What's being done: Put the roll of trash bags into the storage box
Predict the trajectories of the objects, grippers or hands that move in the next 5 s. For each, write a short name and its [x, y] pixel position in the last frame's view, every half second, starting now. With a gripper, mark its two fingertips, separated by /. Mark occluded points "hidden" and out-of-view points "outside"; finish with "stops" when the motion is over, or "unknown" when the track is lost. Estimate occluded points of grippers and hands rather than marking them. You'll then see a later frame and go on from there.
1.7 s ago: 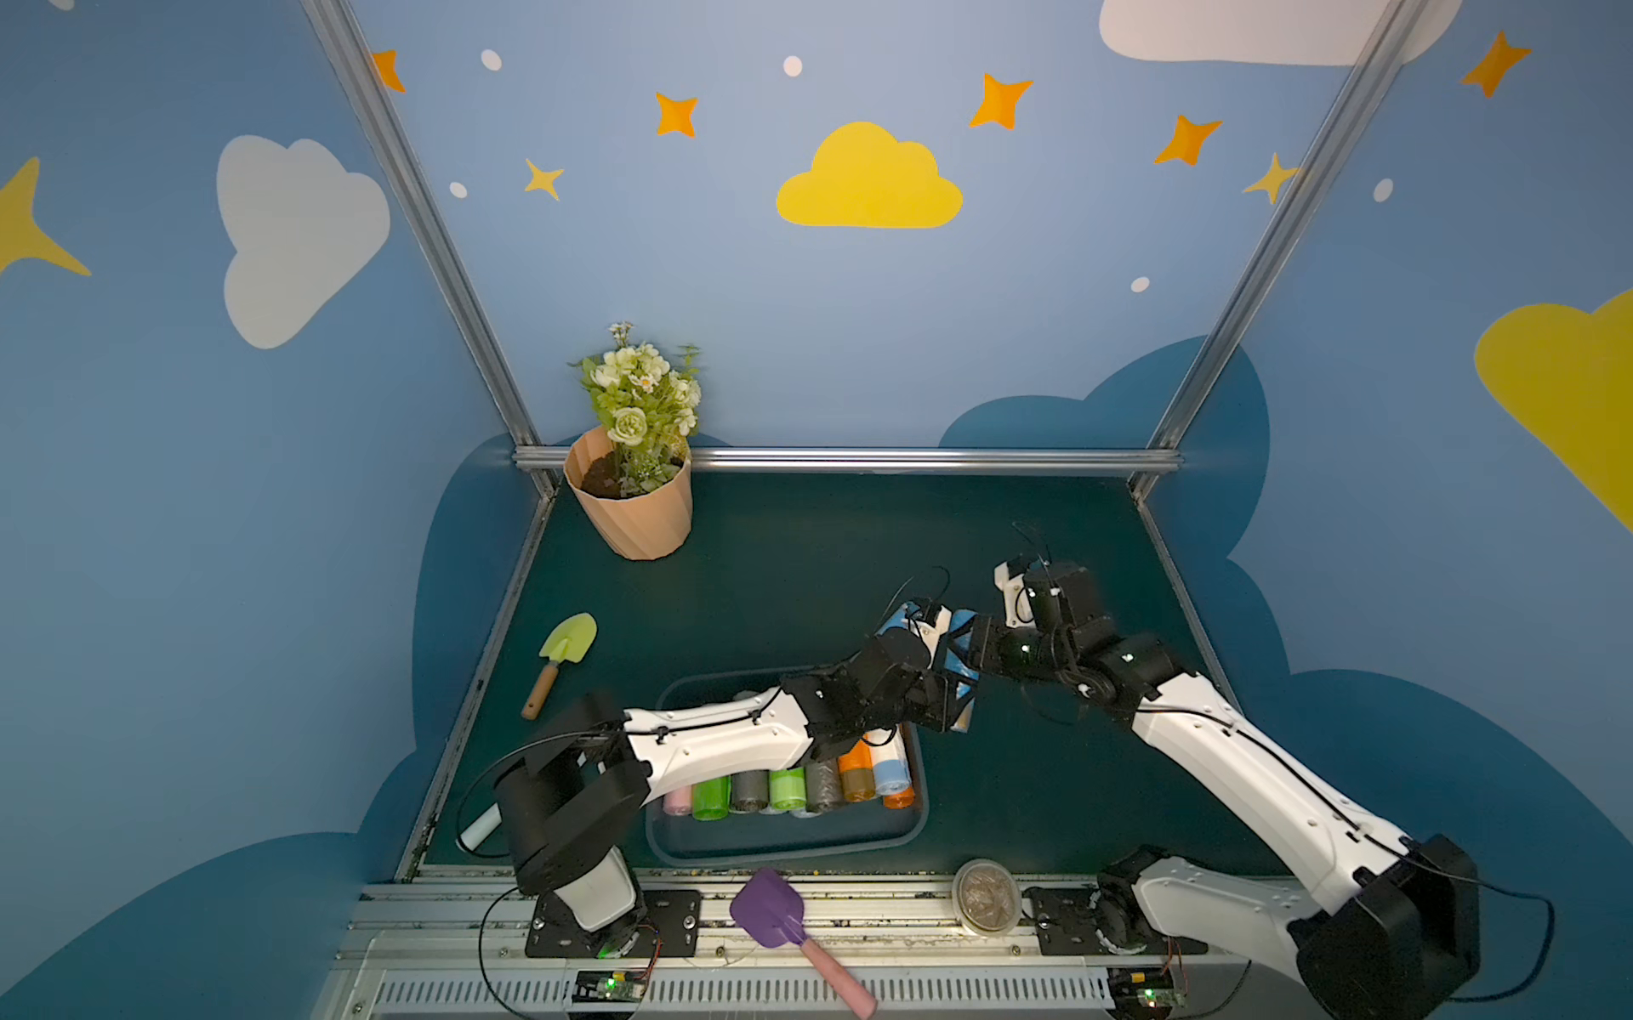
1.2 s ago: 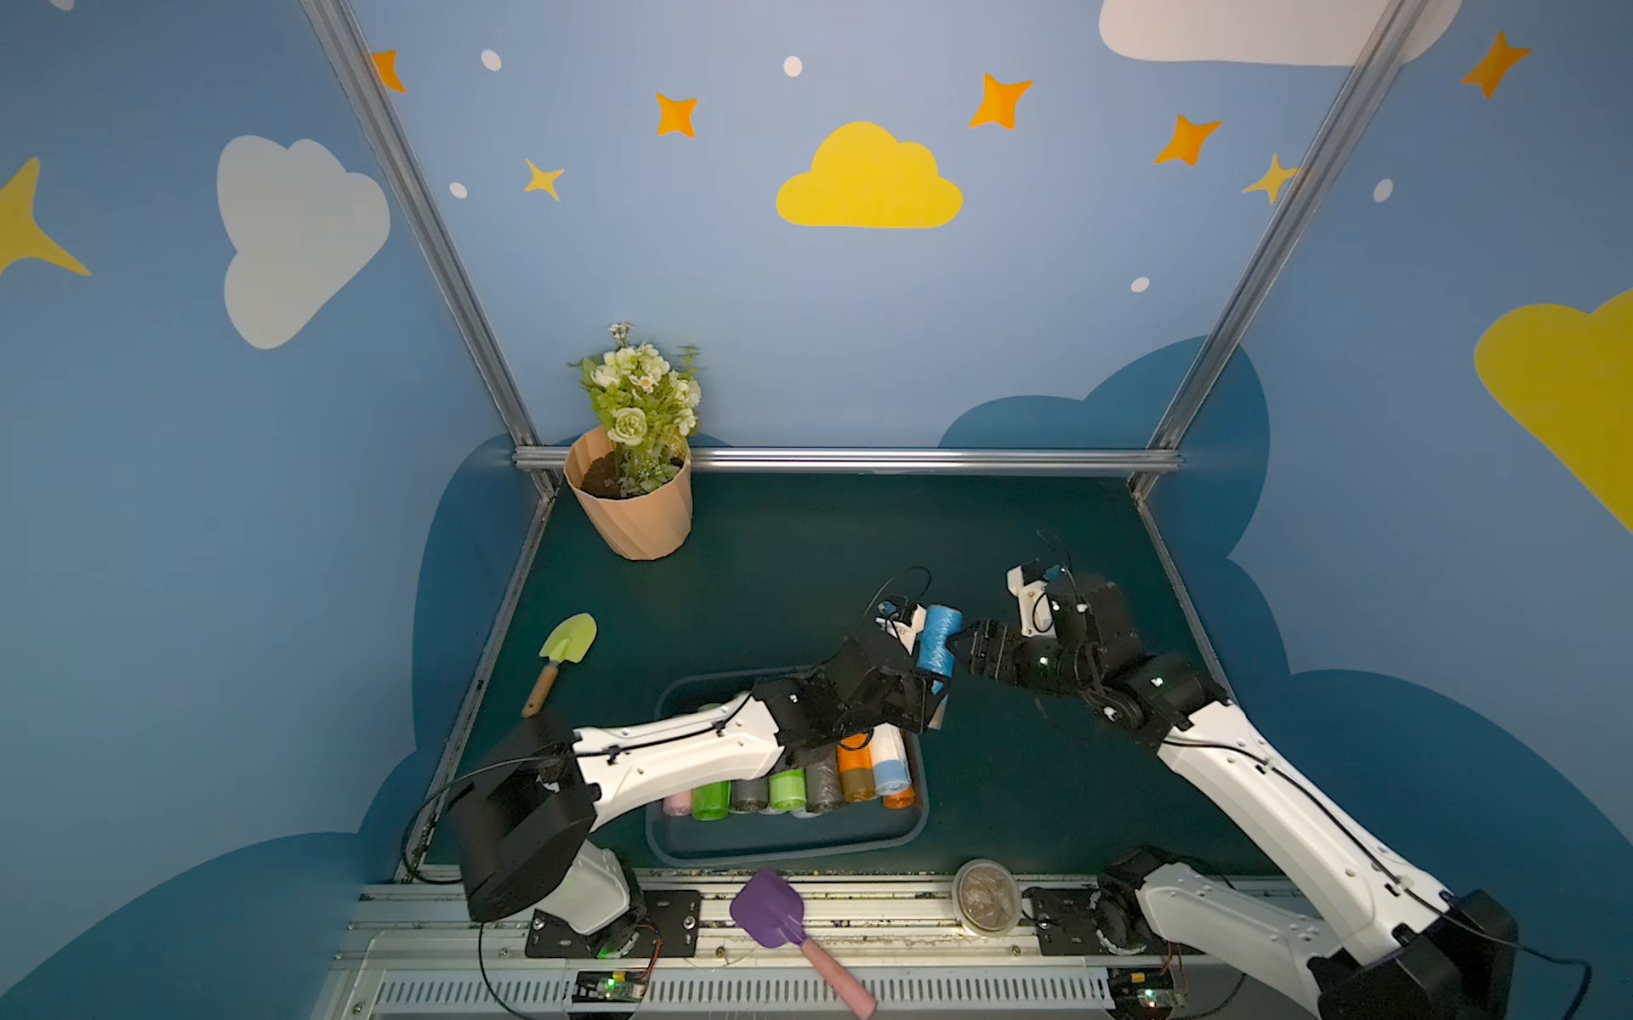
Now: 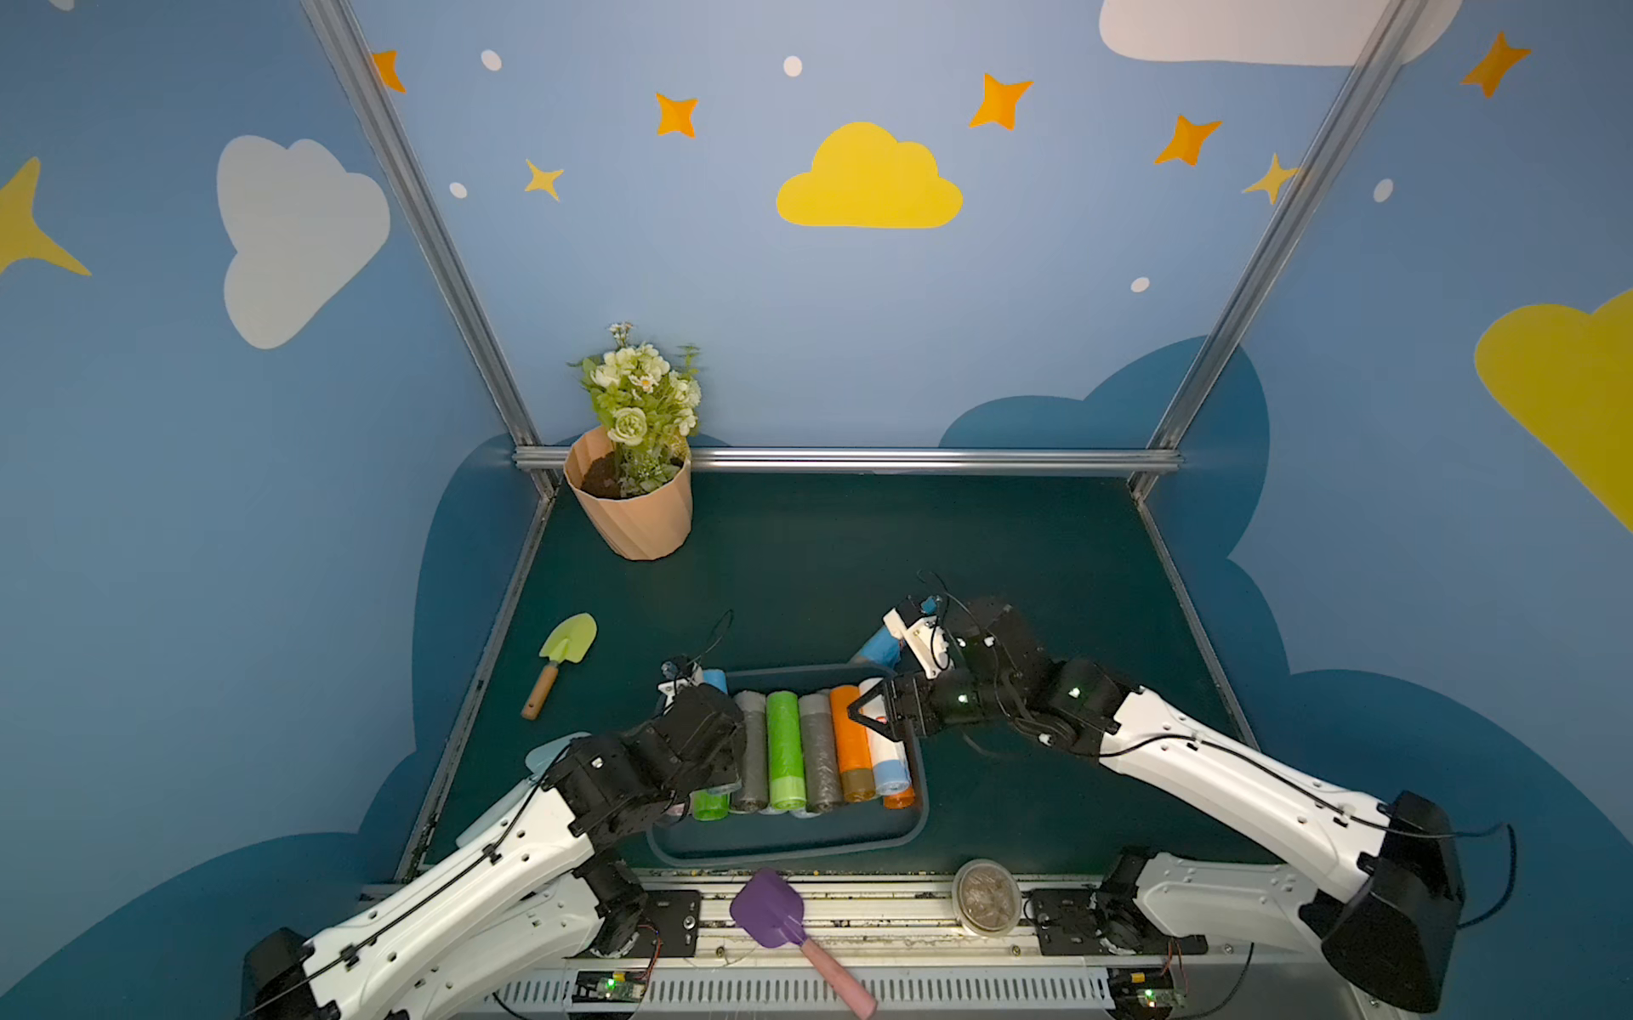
robot's left gripper: [713, 745]/[735, 743] [705, 762]/[728, 761] [706, 766]/[731, 767] [703, 767]/[732, 768] [698, 765]/[734, 766] [699, 756]/[739, 757] [706, 755]/[745, 756] [710, 733]/[758, 736] [713, 708]/[782, 716] [777, 683]/[842, 707] [814, 679]/[875, 718]
robot's right gripper: [851, 710]/[887, 698] [848, 712]/[885, 699] [841, 712]/[879, 700] [838, 716]/[876, 704] [838, 711]/[877, 699] [848, 701]/[890, 691] [849, 700]/[892, 691] [853, 695]/[895, 687] [873, 678]/[917, 678] [900, 661]/[945, 677] [891, 634]/[928, 656]

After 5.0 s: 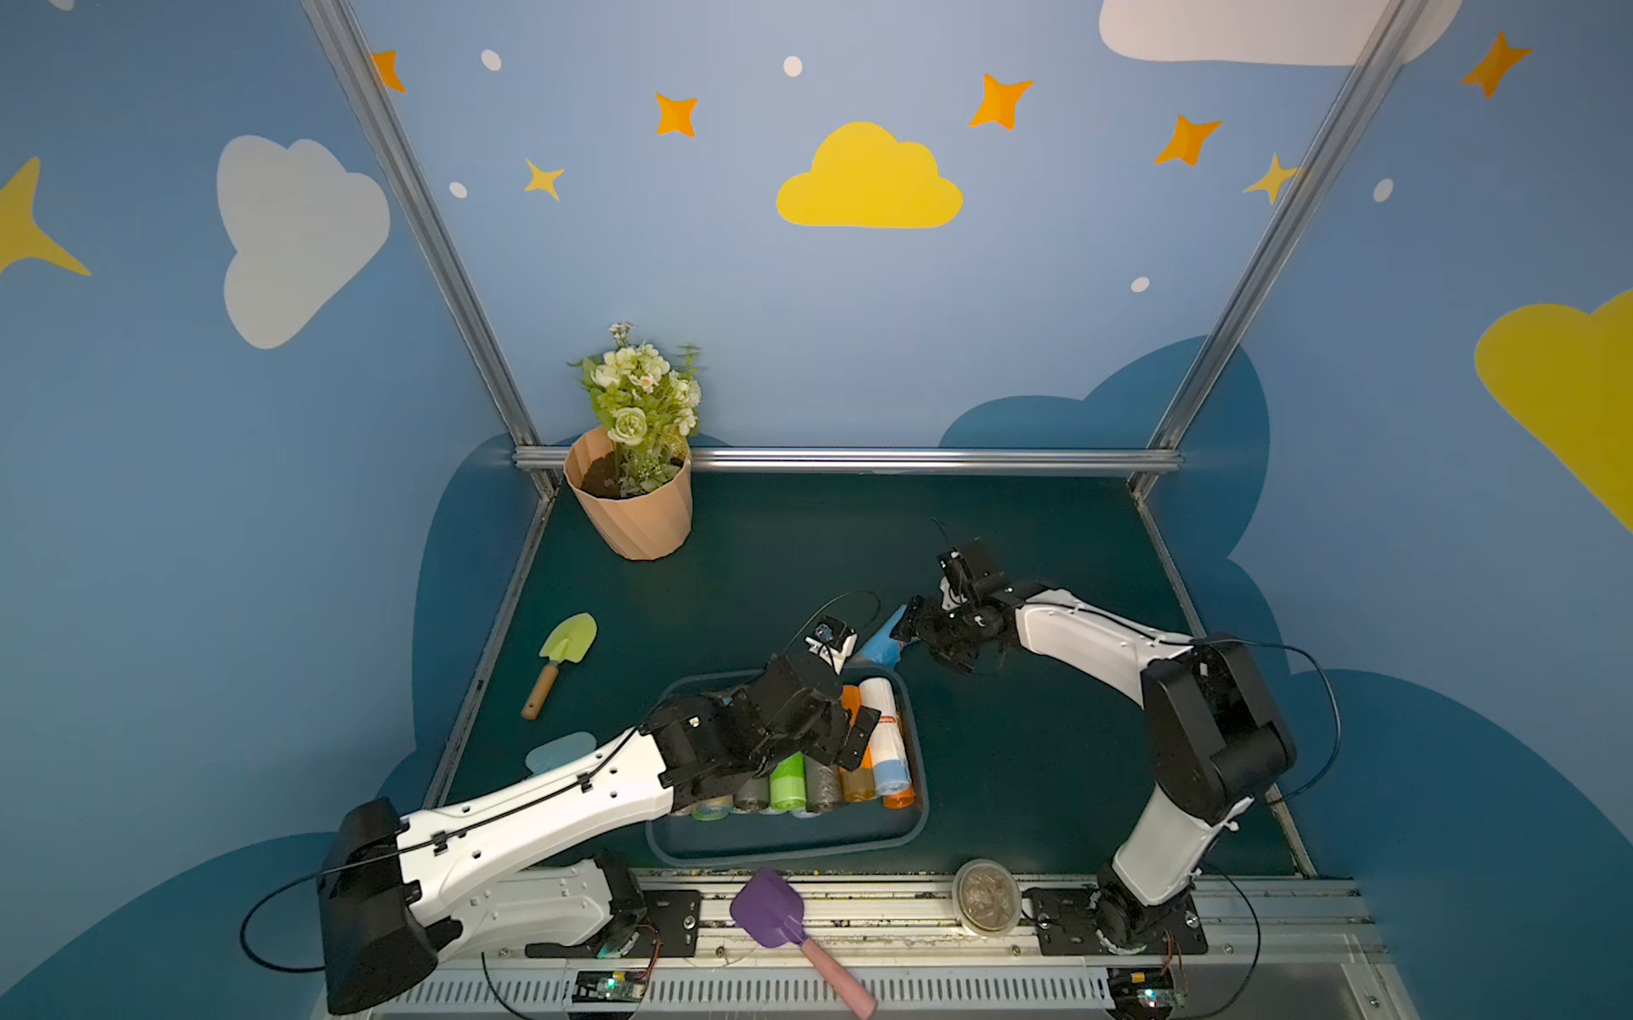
blue trash bag roll: [888, 640] [884, 638] [875, 635] [894, 629] [934, 622] [936, 636] [923, 654] [919, 658] [906, 658] [893, 658] [797, 668]
robot's left gripper: [814, 679]/[875, 718] [801, 680]/[863, 720] [791, 686]/[852, 726] [785, 691]/[846, 731] [802, 681]/[858, 726] [865, 656]/[919, 702] [882, 653]/[931, 678] [897, 666]/[939, 685] [917, 670]/[937, 681] [891, 669]/[910, 678] [791, 684]/[813, 690]
robot's right gripper: [891, 634]/[928, 656] [894, 623]/[925, 648] [881, 610]/[905, 630] [895, 607]/[906, 617] [963, 572]/[976, 581] [934, 599]/[947, 605] [920, 616]/[933, 621] [914, 620]/[927, 624] [918, 617]/[933, 622] [922, 613]/[970, 626] [898, 670]/[943, 666]

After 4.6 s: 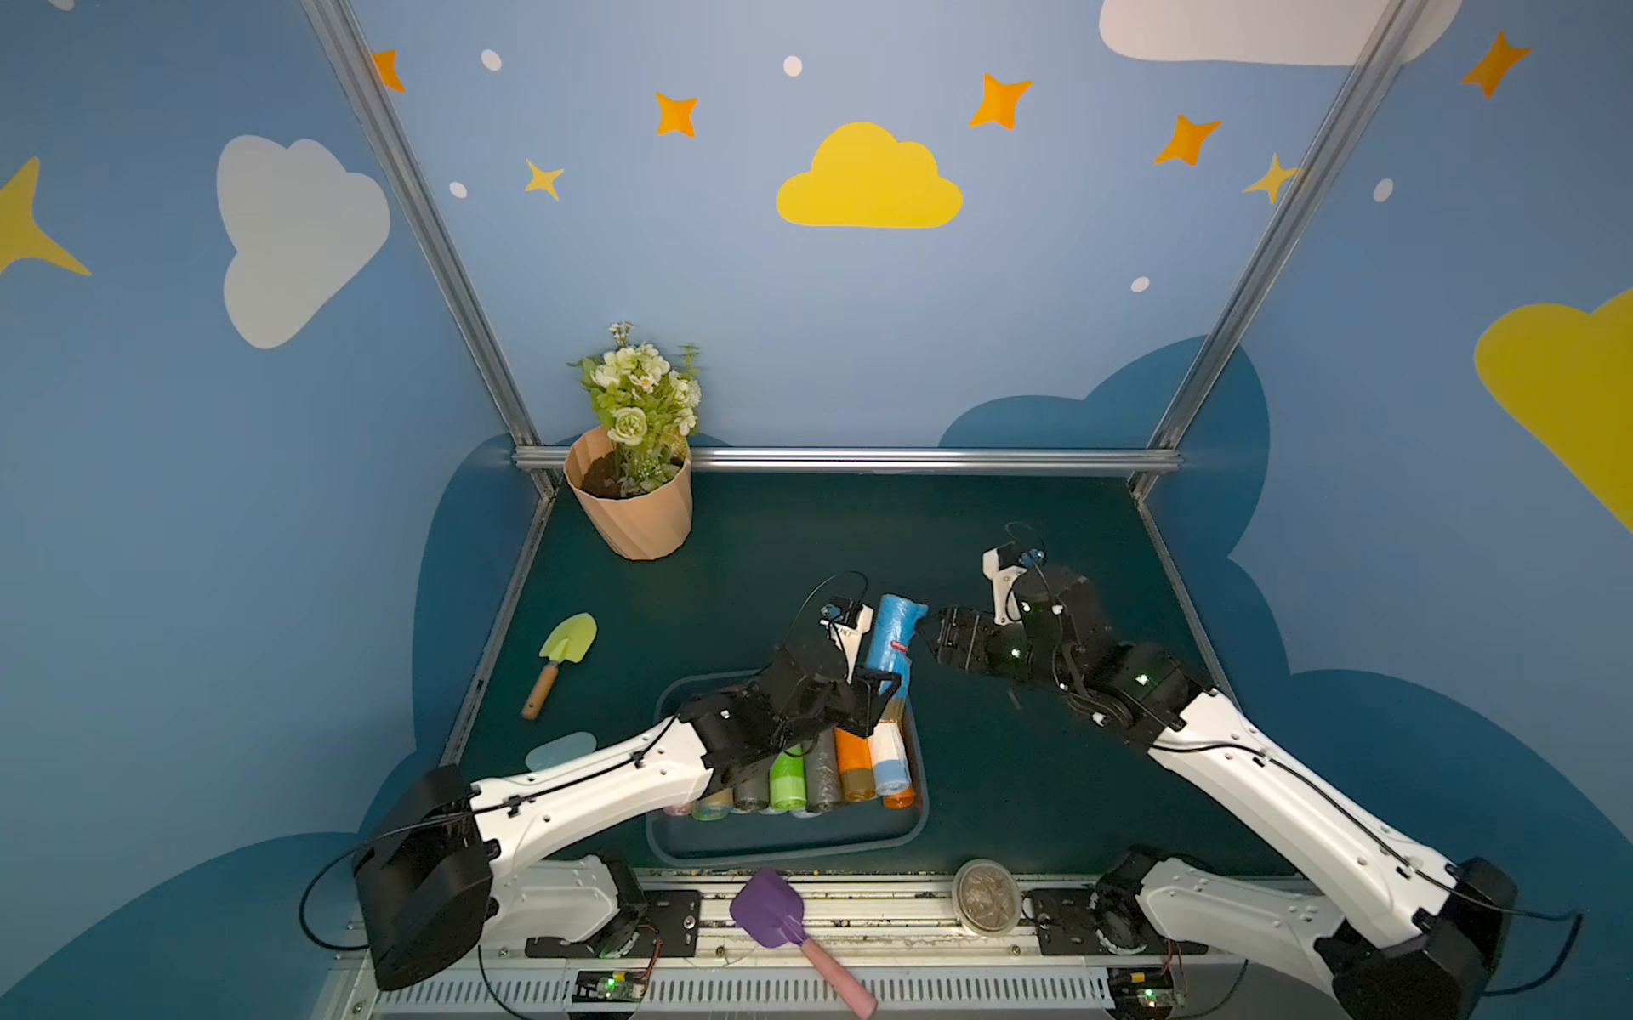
blue trash bag roll: [714, 755] [714, 755] [714, 755] [714, 755] [714, 755] [714, 755] [714, 755] [714, 755] [714, 755] [720, 751] [750, 727]
blue trash bag roll: [890, 658] [773, 671] [684, 724] [682, 736] [680, 748] [679, 757] [679, 757] [679, 757] [679, 757] [684, 753] [714, 729]
dark teal storage box: [786, 760] [786, 760] [786, 760] [786, 760] [786, 760] [786, 760] [786, 760] [786, 760] [786, 760] [791, 757] [819, 737]
robot's left gripper: [877, 670]/[897, 679] [765, 690]/[788, 695] [676, 739]/[704, 737] [666, 753]/[693, 752] [674, 760]/[700, 761] [668, 770]/[696, 772] [661, 773]/[696, 774] [661, 758]/[703, 759] [726, 697]/[769, 703] [757, 672]/[825, 692] [772, 666]/[839, 689]
robot's right gripper: [918, 624]/[966, 633] [891, 675]/[935, 668] [849, 720]/[891, 700] [849, 718]/[892, 700] [858, 710]/[901, 695] [871, 705]/[916, 696] [916, 721]/[952, 717] [909, 741]/[932, 738] [905, 735]/[907, 735] [907, 735]/[909, 735] [934, 712]/[936, 712]

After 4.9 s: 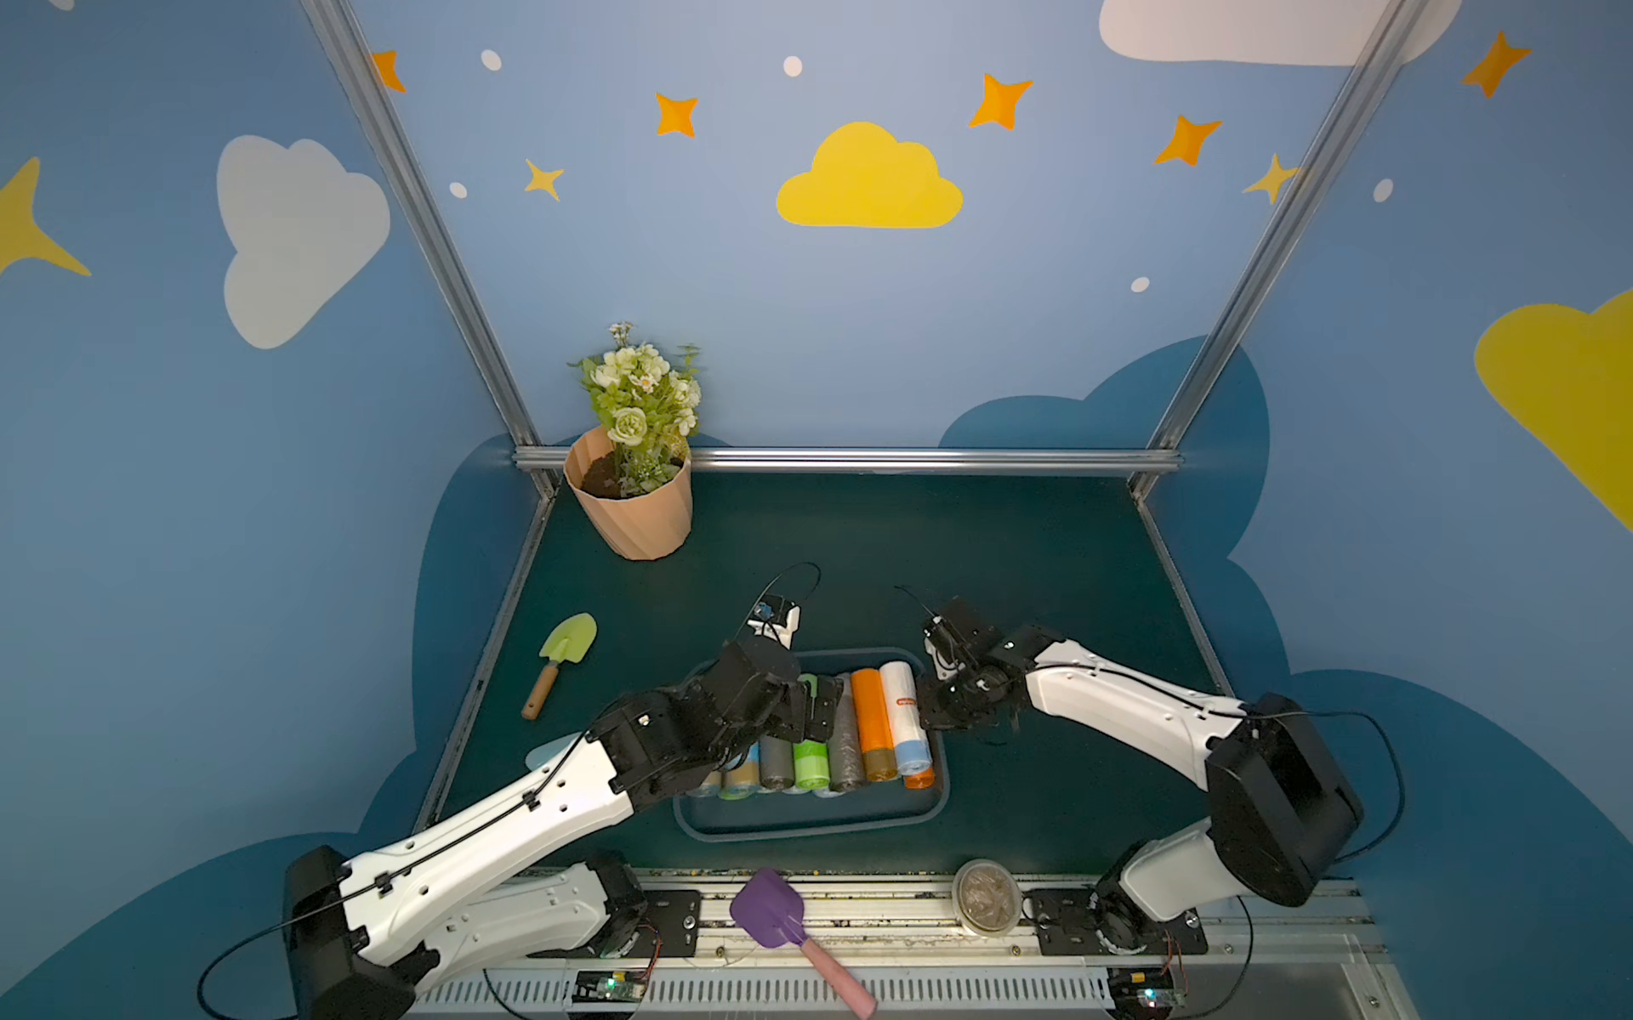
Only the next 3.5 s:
blue trash bag roll: [743, 734] [778, 696] [792, 674] stops
blue trash bag roll: [707, 737] [745, 696] [759, 674] stops
dark teal storage box: [811, 745] [847, 706] [856, 686] stops
robot's left gripper: [772, 667]/[839, 689] [755, 672]/[823, 691] [750, 667]/[819, 683] [725, 655]/[796, 664] [641, 635]/[715, 628] [569, 669]/[637, 644] [603, 638]/[664, 627] [615, 627]/[674, 619]
robot's right gripper: [927, 717]/[929, 717] [960, 689]/[962, 690] [967, 669]/[968, 669] [976, 650]/[996, 653] [1045, 633]/[1103, 656] [1079, 660]/[1138, 685] [1040, 628]/[1100, 634] [1034, 614]/[1090, 615]

